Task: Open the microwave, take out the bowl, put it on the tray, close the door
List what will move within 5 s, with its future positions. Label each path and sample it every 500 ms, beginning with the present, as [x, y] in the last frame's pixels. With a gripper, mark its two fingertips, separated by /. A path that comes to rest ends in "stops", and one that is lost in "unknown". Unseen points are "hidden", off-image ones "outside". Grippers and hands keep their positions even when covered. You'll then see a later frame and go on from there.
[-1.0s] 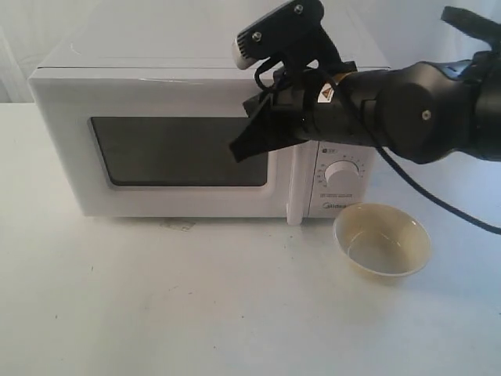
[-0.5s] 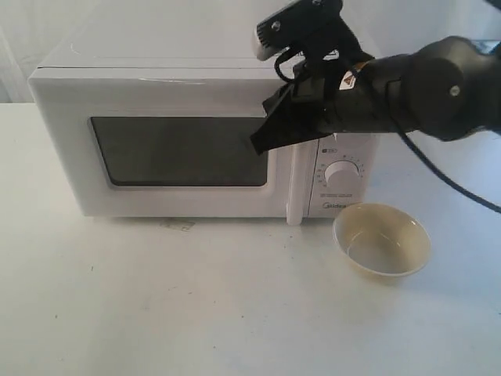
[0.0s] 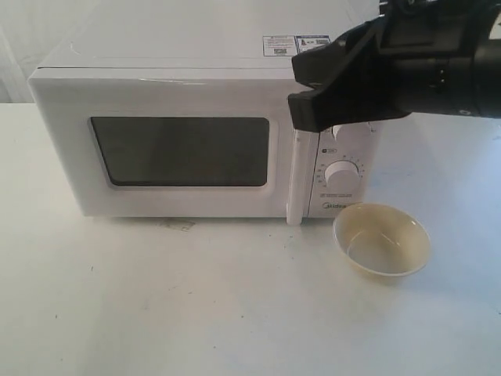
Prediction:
robot's right gripper: [298, 64]/[298, 64] [302, 59]/[302, 59] [302, 58]/[302, 58] [365, 88]/[365, 88] [468, 135]/[468, 135] outside outside outside outside stops

